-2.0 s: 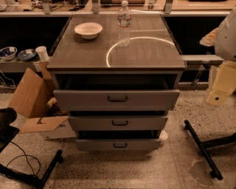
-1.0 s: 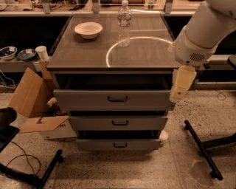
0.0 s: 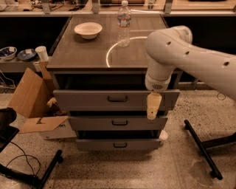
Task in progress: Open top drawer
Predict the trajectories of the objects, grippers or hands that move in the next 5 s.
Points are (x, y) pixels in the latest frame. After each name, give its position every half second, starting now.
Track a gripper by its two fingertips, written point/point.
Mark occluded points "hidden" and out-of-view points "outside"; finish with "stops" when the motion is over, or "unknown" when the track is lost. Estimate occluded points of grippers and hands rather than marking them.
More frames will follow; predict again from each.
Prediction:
gray top drawer: (117, 90) (117, 90) (117, 90) (117, 90) (117, 95) (117, 101) (117, 106) stops
robot gripper: (151, 119)/(150, 113) (146, 120)/(145, 114) (144, 117)/(144, 110) (144, 112)/(144, 103) (144, 108)/(144, 101) (145, 107)/(145, 102) (148, 109)/(147, 104) (149, 112)/(148, 106) (148, 120)/(147, 112) (148, 127)/(147, 121) (147, 134)/(146, 128)

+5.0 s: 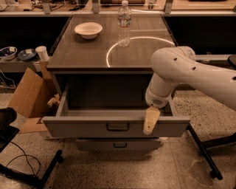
robot gripper: (147, 134)/(146, 128) (148, 147)/(146, 137) (149, 160)/(147, 146) (156, 165)/(153, 152) (154, 162)/(152, 150) (150, 153)/(149, 143) (148, 148)/(147, 140) (148, 145)/(147, 138) (148, 148)/(147, 141) (148, 154)/(147, 147) (149, 161)/(148, 148)

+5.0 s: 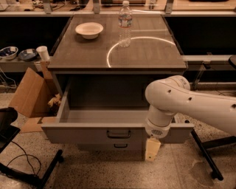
gray top drawer: (118, 110) (116, 113) (116, 120) (117, 121) (117, 123) (117, 126) (115, 130) (116, 131) stops
robot gripper: (149, 161)/(148, 148) (150, 154)/(150, 142) (153, 154)/(152, 143) (155, 154)/(154, 146) (157, 158)/(155, 150) (158, 164)/(157, 156) (160, 172)/(158, 163) (160, 172)/(158, 163) (159, 174)/(158, 164) (156, 185)/(155, 178) (162, 185)/(160, 176)

